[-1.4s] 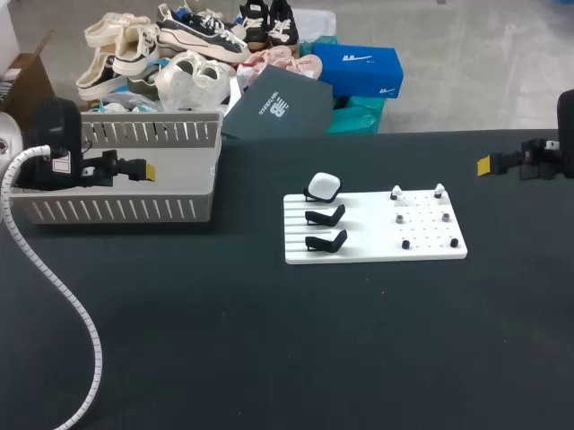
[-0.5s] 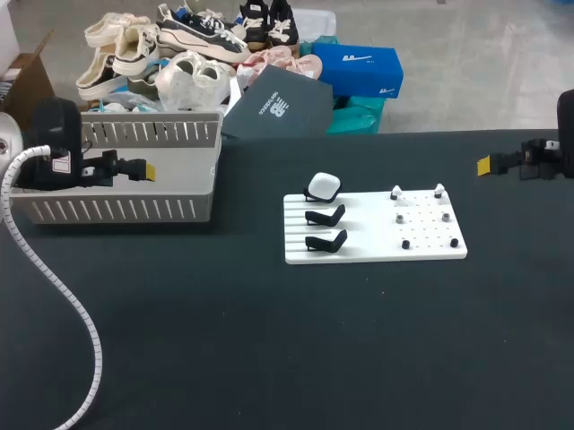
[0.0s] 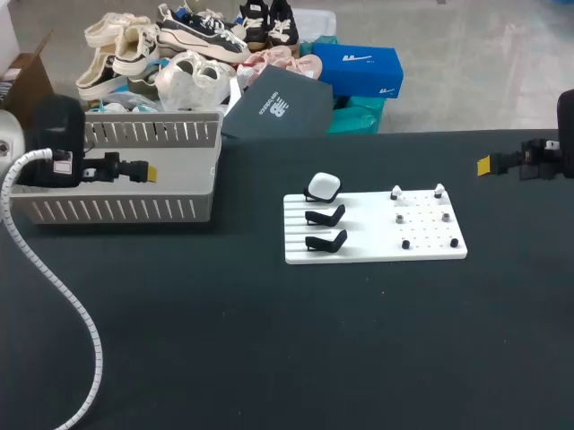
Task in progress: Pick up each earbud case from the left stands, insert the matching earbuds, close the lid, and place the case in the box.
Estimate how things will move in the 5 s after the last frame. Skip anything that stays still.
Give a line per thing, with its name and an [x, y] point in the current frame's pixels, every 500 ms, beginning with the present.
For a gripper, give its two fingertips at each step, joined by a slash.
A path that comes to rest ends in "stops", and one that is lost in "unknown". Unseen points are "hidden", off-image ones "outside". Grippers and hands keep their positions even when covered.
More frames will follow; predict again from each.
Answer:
robot's left gripper: [114, 177]/[155, 176] [137, 151]/[172, 170] [176, 128]/[192, 163] [226, 126]/[232, 162] [267, 158]/[269, 178] [284, 172]/[286, 192] [297, 176]/[299, 195] [305, 181]/[306, 196] [309, 182]/[311, 196] [313, 182]/[316, 197] [319, 184]/[321, 196]

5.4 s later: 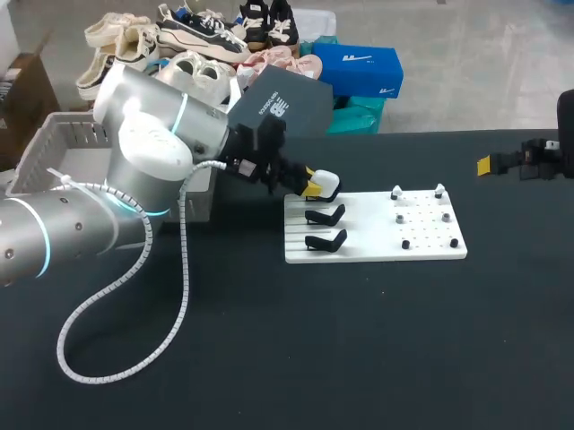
white earbud case: [323, 184] [314, 163] [301, 155] [310, 180] [326, 187] [333, 183] [337, 180] [337, 181] [337, 183] stops
robot's left gripper: [319, 184]/[320, 192] [310, 166]/[311, 174] [298, 150]/[297, 160] [306, 180]/[306, 192] [322, 188]/[324, 199] [328, 184]/[330, 195] [332, 180]/[334, 190] [334, 181]/[335, 192] [335, 181]/[336, 193] [335, 181]/[336, 193] [332, 188]/[333, 198]
robot's right gripper: [482, 170]/[521, 174] [482, 170]/[521, 174] [482, 170]/[521, 174] [487, 164]/[525, 169] [473, 135]/[511, 124] [435, 151]/[466, 138] [429, 152]/[457, 142] [429, 151]/[457, 142] [429, 152]/[457, 142] [394, 162]/[415, 144] [374, 172]/[392, 152]

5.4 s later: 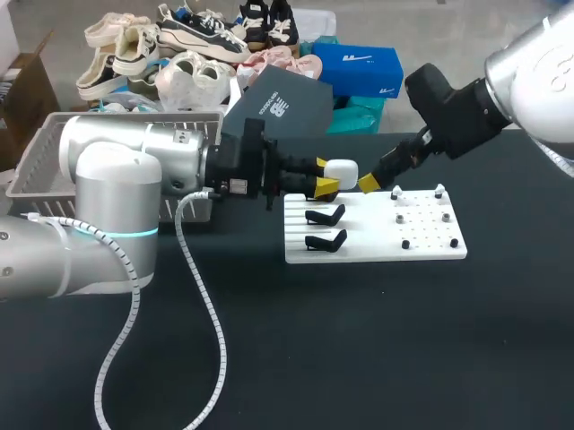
robot's right gripper: [363, 187]/[383, 165] [356, 191]/[382, 167] [356, 201]/[387, 175] [352, 186]/[385, 162] [352, 178]/[386, 155] [349, 177]/[384, 154] [349, 177]/[384, 155] [346, 175]/[381, 153] [345, 167]/[380, 145] [368, 152]/[405, 129] [410, 175]/[452, 154]

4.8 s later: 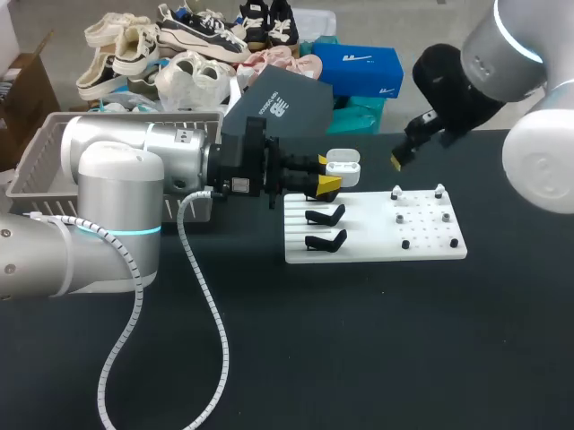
robot's right gripper: [399, 164]/[441, 142] [419, 183]/[459, 165] [431, 189]/[462, 177] [433, 196]/[453, 187] [435, 192]/[455, 182] [435, 195]/[455, 184] [432, 198]/[452, 186] [432, 195]/[450, 185] [434, 196]/[451, 186] [435, 196]/[450, 187] [439, 193]/[446, 189]

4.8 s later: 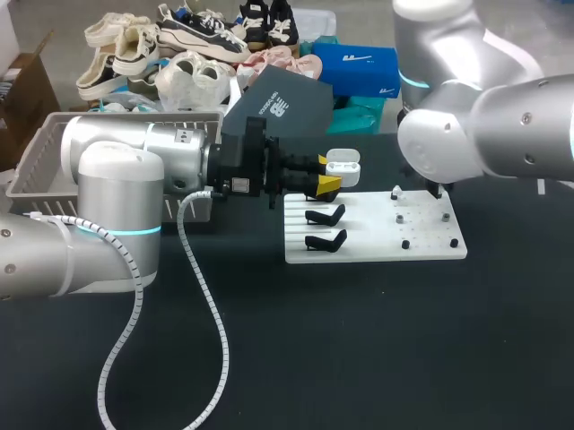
white earbud: [439, 190] [428, 177] [416, 164] [398, 150] [359, 154] [341, 160] [347, 159] [376, 149] [389, 159] [387, 158] [383, 156]
robot's right gripper: [437, 194]/[447, 188] [439, 192]/[446, 188] [432, 176]/[439, 172] [397, 151]/[404, 145] [355, 148]/[362, 142] [335, 161]/[342, 156] [335, 161]/[342, 156] [374, 152]/[383, 148] [387, 162]/[397, 160] stops

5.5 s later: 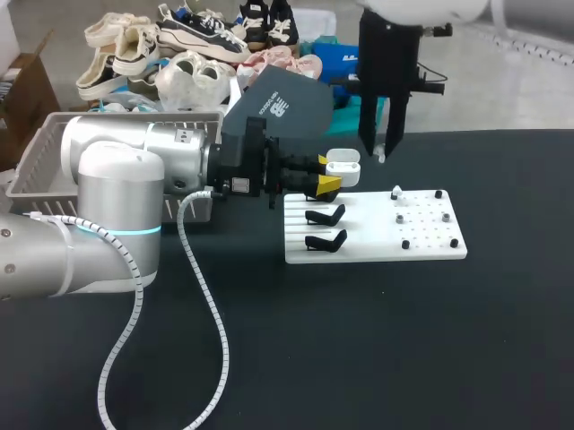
white earbud: [380, 154] [369, 149] [358, 149] [353, 154] [350, 157] [350, 159] [351, 162] [352, 164] stops
robot's right gripper: [377, 154]/[387, 155] [365, 147]/[375, 149] [356, 148]/[366, 150] [352, 152]/[362, 154] [349, 157]/[358, 159] [348, 159]/[357, 161] [350, 159]/[360, 161] [350, 164]/[359, 166] [339, 159]/[363, 164] [370, 136]/[395, 143] [416, 129]/[445, 135]

